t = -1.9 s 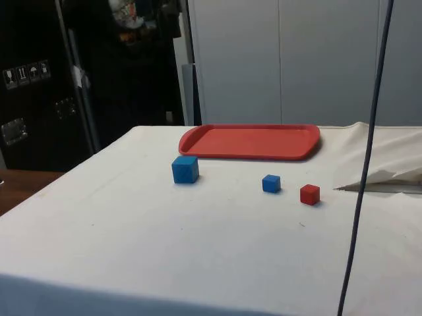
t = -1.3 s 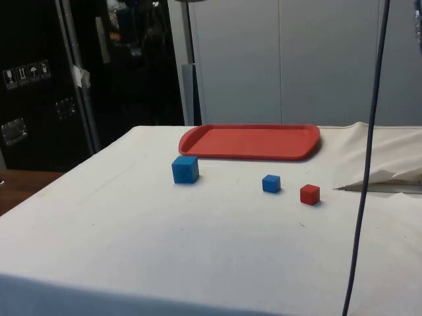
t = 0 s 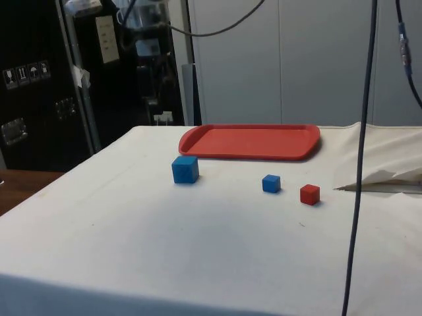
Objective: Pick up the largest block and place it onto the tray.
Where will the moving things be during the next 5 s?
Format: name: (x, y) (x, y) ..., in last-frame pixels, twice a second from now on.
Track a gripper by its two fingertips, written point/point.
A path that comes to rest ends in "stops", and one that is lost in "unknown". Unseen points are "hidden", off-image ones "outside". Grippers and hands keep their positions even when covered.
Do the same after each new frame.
large blue block: (185, 169) (185, 169) (185, 169) (185, 169) (185, 169) (185, 169) (185, 169) (185, 161) (184, 152) (183, 142) (178, 129)
robot gripper: (156, 114)/(171, 102) (163, 127)/(176, 114) (168, 141)/(180, 126) (171, 154)/(184, 138) (176, 166)/(187, 148) (180, 174)/(191, 155) (182, 174)/(189, 161) (182, 166)/(188, 154) (181, 156)/(187, 145) (180, 147)/(187, 136) (175, 133)/(182, 123)

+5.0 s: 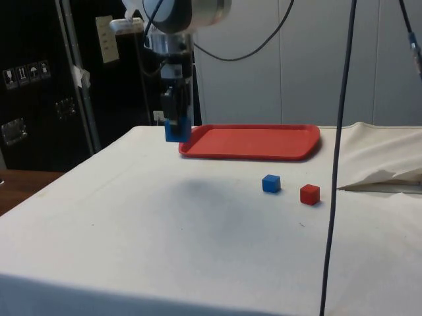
large blue block: (178, 129) (175, 116) (186, 111) (196, 107) (208, 104) (221, 103) (230, 106) (237, 113) (241, 123) (242, 129) (241, 132)
robot gripper: (175, 133)/(182, 123) (173, 119)/(179, 111) (184, 114)/(190, 106) (195, 109)/(200, 102) (207, 106)/(211, 99) (220, 105)/(224, 98) (229, 109)/(233, 101) (236, 117)/(239, 108) (240, 127)/(243, 118) (240, 133)/(244, 123) (239, 136)/(244, 126)

